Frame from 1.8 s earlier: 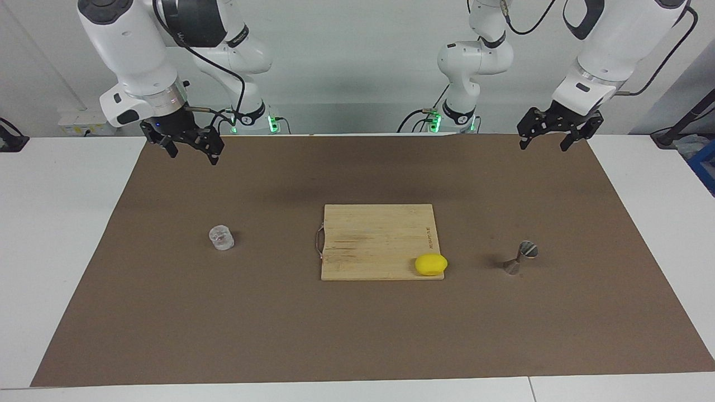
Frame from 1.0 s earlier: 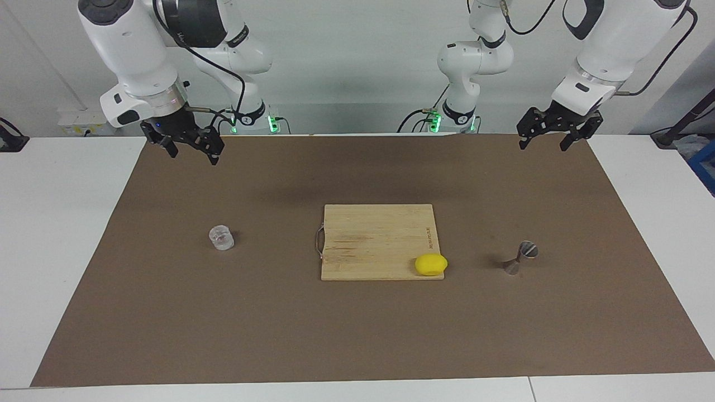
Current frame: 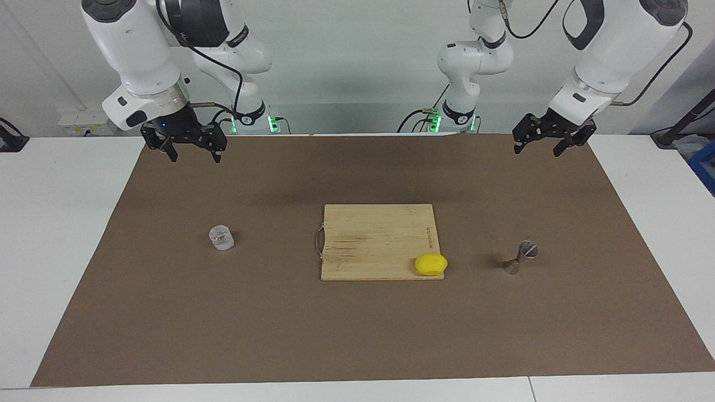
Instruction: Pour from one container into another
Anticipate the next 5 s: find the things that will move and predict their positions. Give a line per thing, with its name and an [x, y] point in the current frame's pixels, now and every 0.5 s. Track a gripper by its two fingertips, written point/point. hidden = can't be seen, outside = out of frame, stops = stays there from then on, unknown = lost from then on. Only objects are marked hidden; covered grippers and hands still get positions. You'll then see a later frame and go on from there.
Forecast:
robot's left gripper: [520, 153]/[555, 155] [540, 196]/[562, 193] [554, 223]/[555, 208] [557, 237]/[539, 212] [559, 247]/[534, 221] [551, 250]/[526, 224] [543, 254]/[519, 227] [545, 259]/[520, 233] [545, 262]/[520, 237] [543, 263]/[520, 240] [536, 261]/[520, 246]

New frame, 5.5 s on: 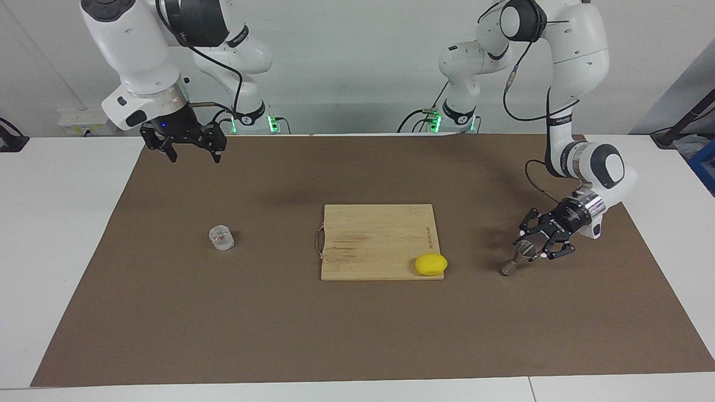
metal jigger: [517, 258] [466, 254] [424, 251] [384, 247] [354, 241] stops
robot's left gripper: [532, 259]/[518, 245] [478, 255]/[467, 239] [424, 253]/[415, 236] [375, 248]/[367, 232] [354, 243]/[347, 227] [356, 244]/[348, 229] [354, 244]/[346, 229] [361, 250]/[347, 222] [362, 250]/[347, 221] [363, 247]/[347, 218] [385, 235]/[368, 204]
robot's right gripper: [177, 159]/[217, 159] [175, 159]/[215, 160] [172, 163]/[209, 168] [165, 171]/[188, 188] [170, 203]/[177, 228] [185, 225]/[185, 252] [199, 223]/[196, 250] [204, 225]/[201, 251] [213, 225]/[210, 251] [223, 225]/[219, 251] [225, 227]/[221, 253]

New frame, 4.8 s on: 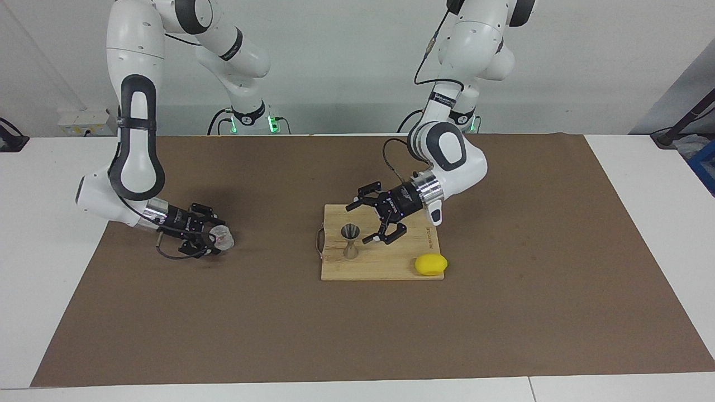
small clear glass: [221, 237] [221, 237] [220, 237] [219, 237] [243, 239] [275, 238] [296, 234] [310, 231] [325, 227] stops
robot's left gripper: [367, 239]/[351, 209] [433, 236]/[416, 205] [508, 239]/[489, 211] [549, 238]/[532, 212] [530, 234]/[533, 210] [516, 210]/[547, 201] [524, 173]/[562, 174] [526, 165]/[563, 166] [530, 161]/[566, 162] [522, 161]/[559, 162] [525, 160]/[562, 160]
robot's right gripper: [224, 226]/[220, 252] [229, 227]/[226, 253] [231, 235]/[230, 249] [227, 236]/[224, 250] [254, 238]/[249, 253] [287, 238]/[281, 254] [309, 235]/[304, 251] [322, 230]/[319, 246] [328, 229]/[326, 244] stops

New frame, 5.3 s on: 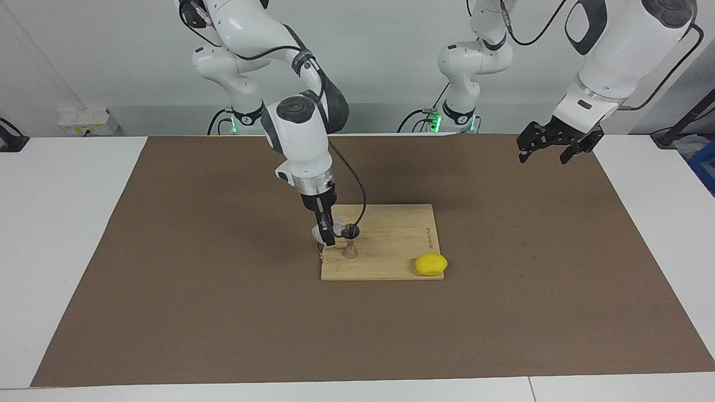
small clear glass: [327, 230] [329, 231] [329, 232] [328, 232] [330, 231] [329, 231] [328, 230] [330, 229] [330, 227] [316, 230] [290, 231]
robot's right gripper: [329, 230]/[331, 244] [330, 232]/[334, 245] [329, 231]/[334, 244] [329, 231]/[333, 244] [330, 231]/[335, 244] [329, 230]/[334, 243] [331, 228]/[333, 242] [334, 227]/[336, 241] [334, 225]/[336, 240] [325, 227]/[325, 244] [295, 230]/[294, 246]

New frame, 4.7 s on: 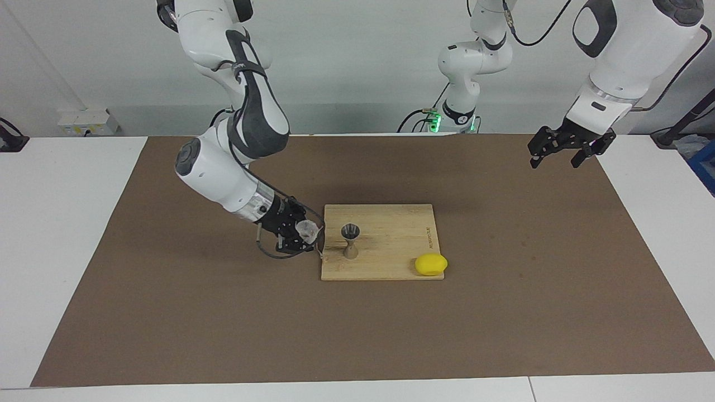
small clear glass: [306, 232] [277, 230] [244, 223] [233, 222] [227, 222] stops
robot's right gripper: [313, 232]/[312, 248] [281, 226]/[279, 242] [247, 219]/[246, 233] [237, 219]/[236, 233] [233, 216]/[230, 236] [210, 208]/[209, 232] [189, 199]/[197, 220] [201, 197]/[222, 210] [214, 186]/[243, 194] [189, 162]/[223, 169] [173, 158]/[210, 166]

